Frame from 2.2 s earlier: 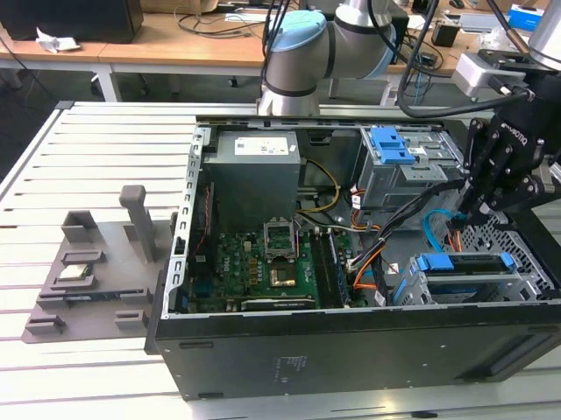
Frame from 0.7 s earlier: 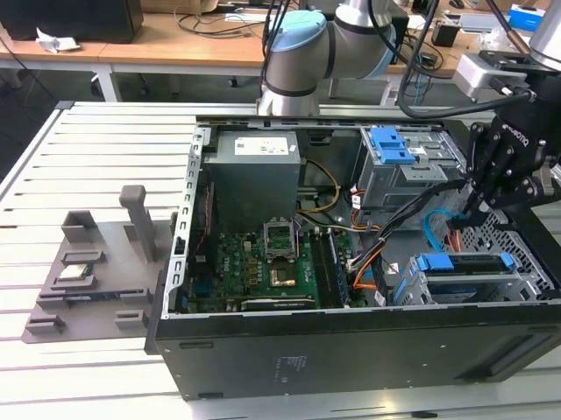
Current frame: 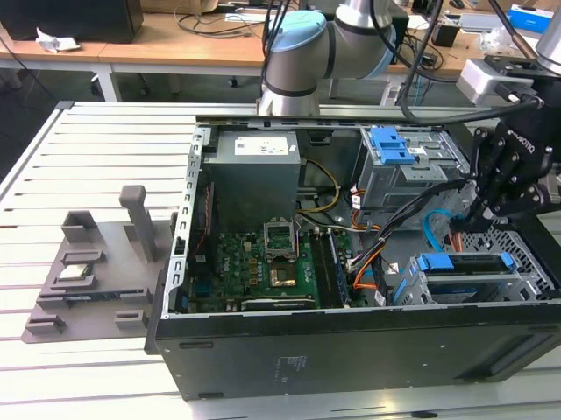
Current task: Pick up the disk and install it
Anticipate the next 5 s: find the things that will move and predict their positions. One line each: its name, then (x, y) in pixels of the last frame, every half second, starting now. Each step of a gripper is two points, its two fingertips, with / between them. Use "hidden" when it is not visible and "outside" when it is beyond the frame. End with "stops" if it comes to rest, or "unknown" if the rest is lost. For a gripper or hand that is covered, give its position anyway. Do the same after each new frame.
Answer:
black power connector with colored wires: (460, 227) (463, 230) (467, 234) (474, 238) (479, 243) (482, 248) (483, 250) stops
black Robotiq gripper: (459, 225)/(463, 232) (464, 230)/(468, 237) (469, 234)/(472, 241) (473, 239)/(476, 247) (476, 244)/(479, 251) (479, 249)/(482, 255) (478, 251)/(482, 258) (477, 253)/(481, 260) (476, 253)/(480, 260) (476, 253)/(480, 260) (477, 248)/(483, 257)

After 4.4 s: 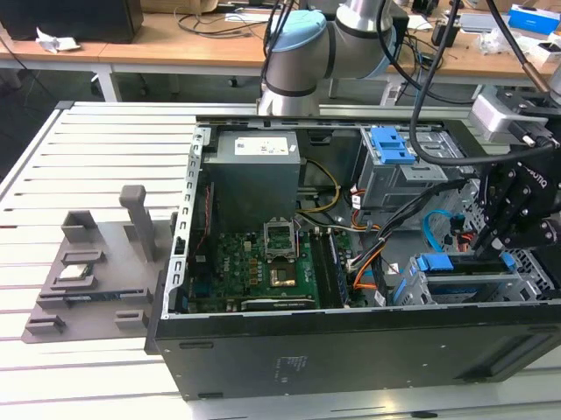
black Robotiq gripper: (476, 254)/(479, 261) (477, 249)/(482, 258) (478, 244)/(485, 254) (479, 239)/(487, 251) (480, 233)/(489, 246) (480, 220)/(488, 232) (480, 213)/(489, 224) (480, 208)/(489, 219) stops

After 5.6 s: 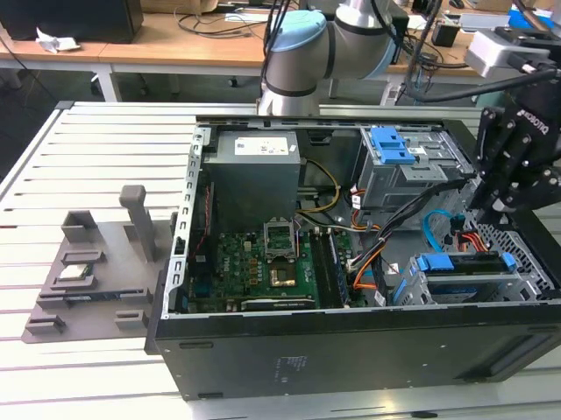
blue SATA data cable: (442, 229) (442, 229) (442, 229) (442, 229) (444, 231) (445, 233) (447, 234) (449, 235) (451, 236) stops
black Robotiq gripper: (468, 208)/(480, 223) (458, 211)/(470, 227) (448, 214)/(460, 230) (446, 219)/(454, 232) (449, 225)/(454, 235) (450, 231)/(455, 240) (452, 238)/(456, 248) (455, 243)/(459, 252) (458, 246)/(463, 255) (461, 250)/(465, 259) (461, 252)/(465, 261)

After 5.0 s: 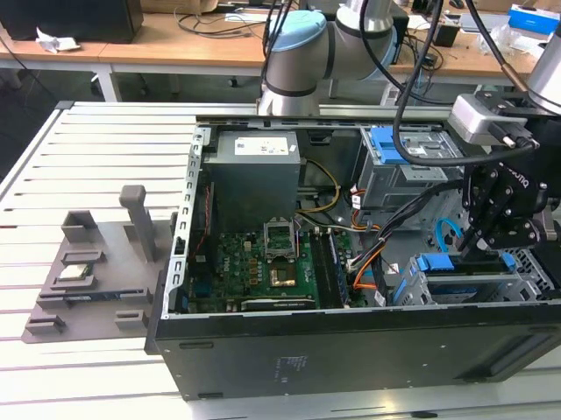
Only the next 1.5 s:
black Robotiq gripper: (461, 252)/(465, 261) (460, 251)/(466, 262) (464, 238)/(471, 250) (471, 217)/(479, 228)

